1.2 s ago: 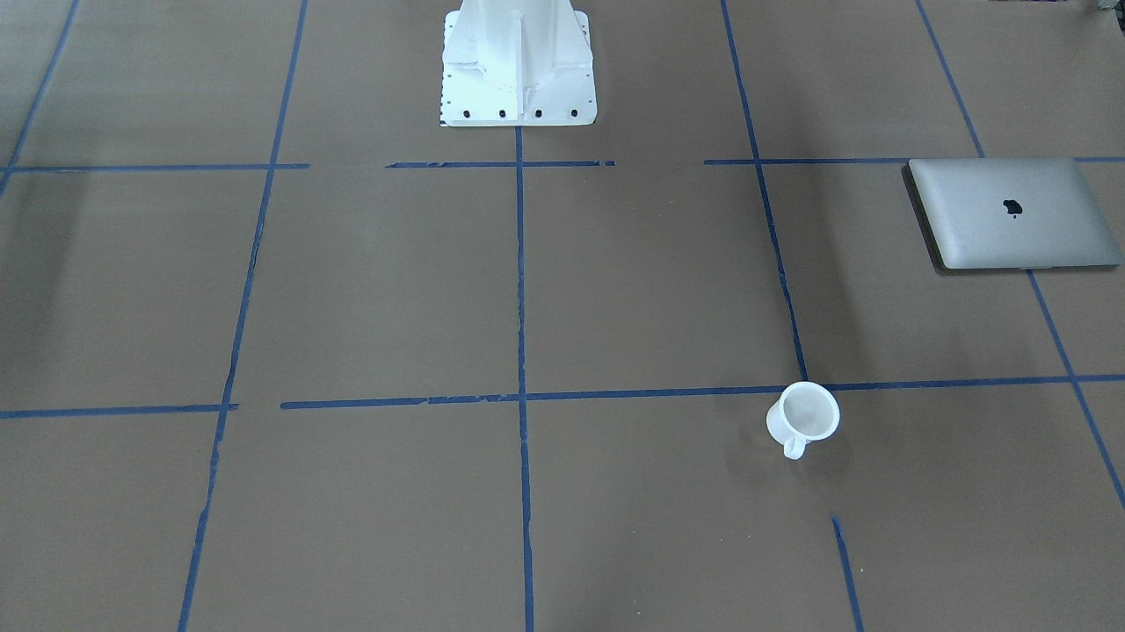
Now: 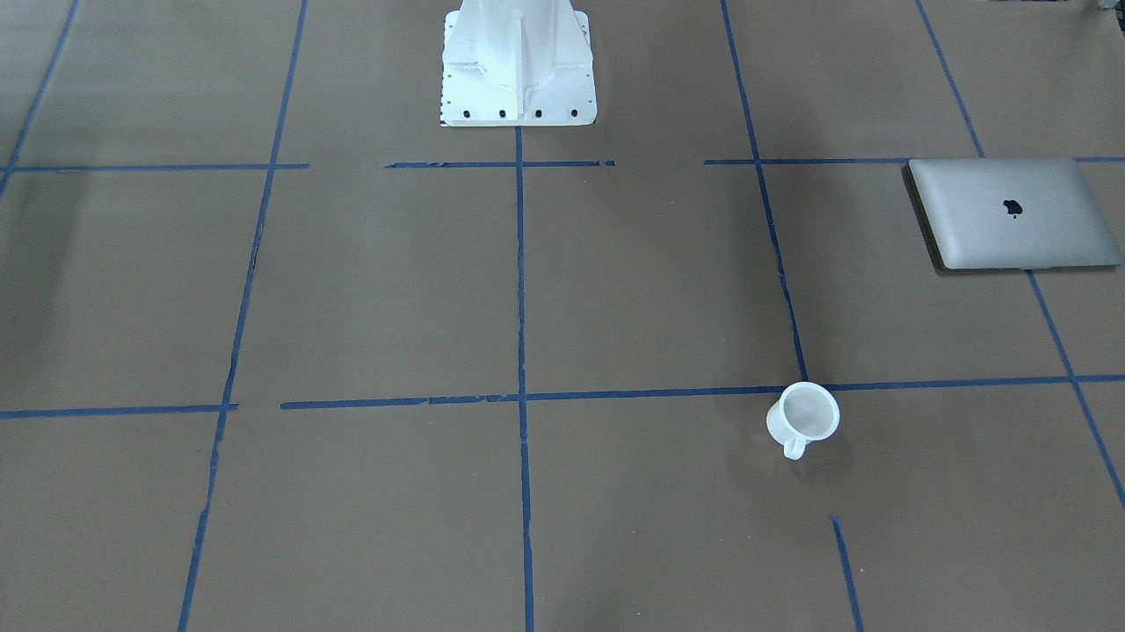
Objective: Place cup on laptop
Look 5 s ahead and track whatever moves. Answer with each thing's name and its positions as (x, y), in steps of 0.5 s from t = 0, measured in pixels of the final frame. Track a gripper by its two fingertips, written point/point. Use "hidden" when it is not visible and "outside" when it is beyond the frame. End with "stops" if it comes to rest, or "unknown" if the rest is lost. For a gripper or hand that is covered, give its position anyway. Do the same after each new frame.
white cup with handle: (803, 418) (803, 418) (803, 418) (803, 418) (803, 418) (803, 418) (820, 417) (851, 416) (943, 347) (1011, 261) (1028, 229)
robot's left gripper: outside/(1123, 209) (1108, 325)/(1032, 293) (961, 410)/(889, 380) (864, 456)/(795, 439) (815, 453)/(751, 437) (803, 449)/(756, 438) (788, 448)/(777, 446) (858, 463)/(846, 461) (971, 397)/(958, 397) (1030, 276)/(1018, 276) (1032, 220)/(1023, 218)

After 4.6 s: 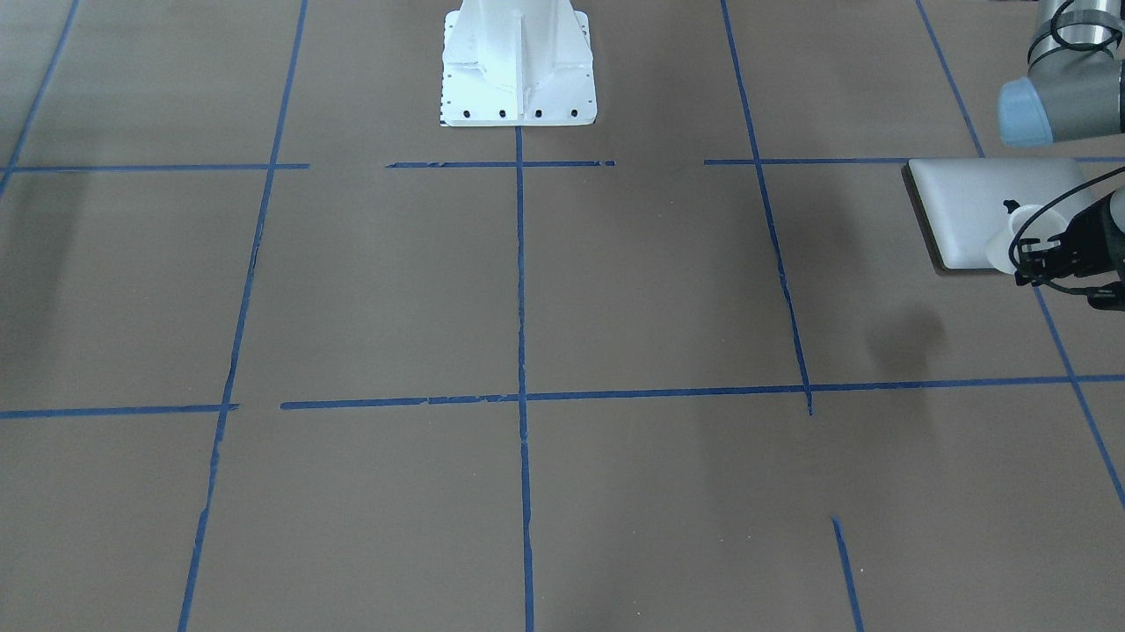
white cup with handle: (1027, 241) (1028, 225) (1030, 210) (1032, 195) stops
robot's left gripper: (1035, 257)/(1024, 256) (1033, 217)/(1023, 216) (1036, 226)/(1027, 225) (1044, 228)/(1018, 226) (1073, 227)/(1021, 221) outside/(1109, 190) outside outside stops

